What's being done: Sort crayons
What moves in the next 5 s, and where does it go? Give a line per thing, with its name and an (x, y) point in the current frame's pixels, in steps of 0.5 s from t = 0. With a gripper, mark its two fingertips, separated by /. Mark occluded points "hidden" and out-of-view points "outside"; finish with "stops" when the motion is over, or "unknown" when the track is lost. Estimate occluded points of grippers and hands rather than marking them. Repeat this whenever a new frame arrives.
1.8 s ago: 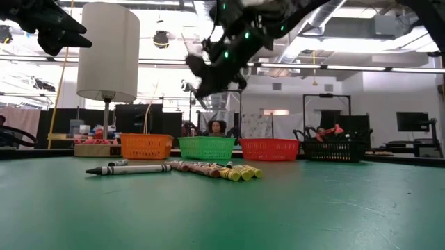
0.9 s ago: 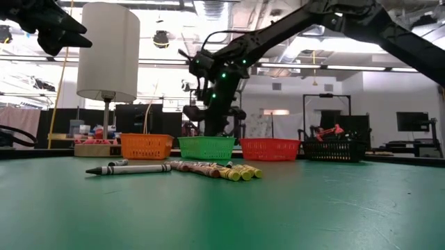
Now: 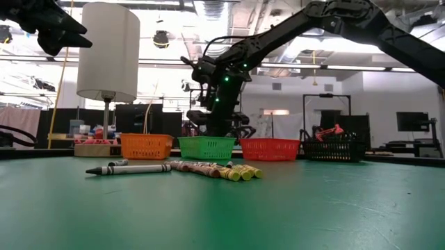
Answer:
black crayon: (129, 169) (129, 169) (129, 169) (129, 169) (129, 169) (129, 169) (129, 169) (129, 169) (133, 158) (140, 138) (164, 118)
robot's right gripper: (209, 146)/(212, 146) (200, 104)/(203, 105) (200, 37)/(203, 40) (143, 66)/(143, 67) (141, 138)/(139, 136) (140, 147)/(134, 143) (142, 153)/(136, 149) (146, 157)/(140, 153) (155, 177)/(149, 173) (158, 171)/(158, 171) (170, 106)/(170, 106)

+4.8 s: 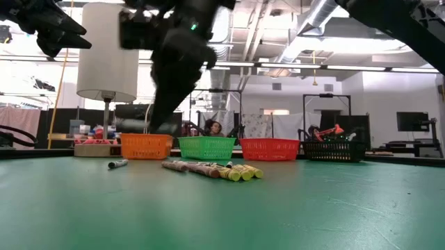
black crayon: (144, 126) (194, 105) (245, 83) (259, 100) (267, 140) hidden hidden hidden hidden hidden hidden
robot's right gripper: (154, 127)/(154, 127) (207, 92)/(208, 92) (248, 83)/(248, 83) (262, 101)/(262, 101) (268, 138)/(269, 138) (270, 148)/(271, 148) (266, 146)/(270, 146) (241, 94)/(243, 96) (218, 97)/(221, 99) (231, 140)/(237, 141) (227, 142)/(234, 143)

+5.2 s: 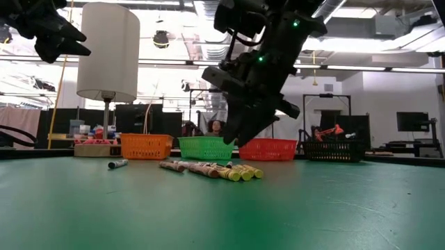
black crayon: (229, 165) (229, 165) (249, 165) (256, 143) (262, 120) (267, 113) (272, 116) (276, 124) hidden hidden hidden
yellow crayon: (252, 171) (252, 171) (280, 173) (335, 176) (390, 179) (422, 180) (437, 178) (443, 177) stops
yellow crayon: (244, 170) (244, 170) (268, 172) (310, 174) (351, 176) (382, 178) (406, 180) (420, 181) stops
robot's right gripper: (226, 143)/(237, 146) (221, 163)/(237, 166) (241, 169)/(246, 169) (242, 155)/(242, 155) (259, 111)/(259, 111) (257, 107)/(257, 107) (263, 114)/(263, 114) (272, 142)/(272, 142) (273, 149)/(272, 148) (262, 139)/(261, 136) (286, 104)/(289, 104)

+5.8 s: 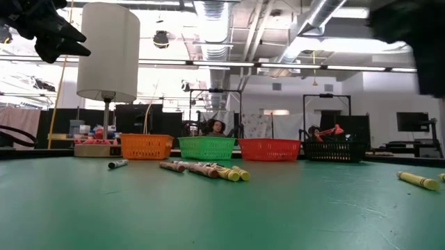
yellow crayon: (442, 177) (442, 177) (442, 177) (442, 177) (442, 177) (438, 178) (435, 180) (432, 182) (432, 183) (432, 183) (439, 182)
yellow crayon: (418, 181) (418, 181) (418, 181) (418, 181) (418, 181) (411, 181) (393, 180) (331, 180) (287, 180) (274, 181) (274, 181)
robot's right gripper: (425, 91)/(436, 93) outside outside outside outside outside (378, 178)/(388, 178) (352, 163)/(360, 164) outside outside outside

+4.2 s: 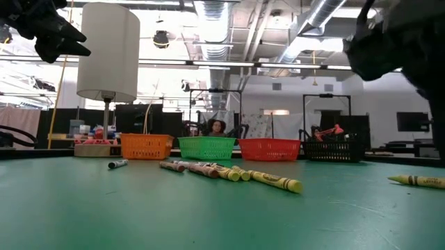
yellow crayon: (432, 183) (432, 183) (439, 182) (439, 182) (420, 181) (364, 170) (310, 146) (305, 127) (320, 127) (324, 138) hidden
robot's right gripper: outside outside outside outside (429, 182)/(429, 182) (356, 171)/(356, 171) (303, 143)/(303, 143) (303, 126)/(303, 126) (318, 124)/(318, 124) (327, 147)/(327, 147) (333, 151)/(335, 150)

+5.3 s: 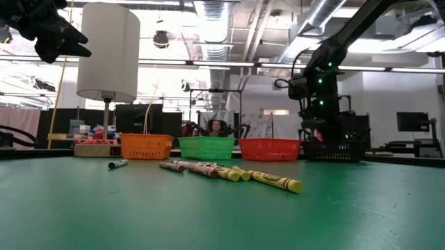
yellow crayon: (274, 181) (274, 181) (274, 181) (274, 181) (274, 181) (274, 181) (274, 181) (274, 181) (286, 180) (299, 180) (306, 180)
robot's right gripper: (331, 150)/(334, 149) (314, 105)/(318, 105) (279, 86)/(284, 89) (228, 94)/(234, 102) (242, 104)/(248, 112) (255, 116)/(261, 123) (249, 150)/(256, 154) (260, 159)/(267, 162) (265, 173)/(272, 174) (294, 186)/(298, 185) (313, 197)/(316, 196)

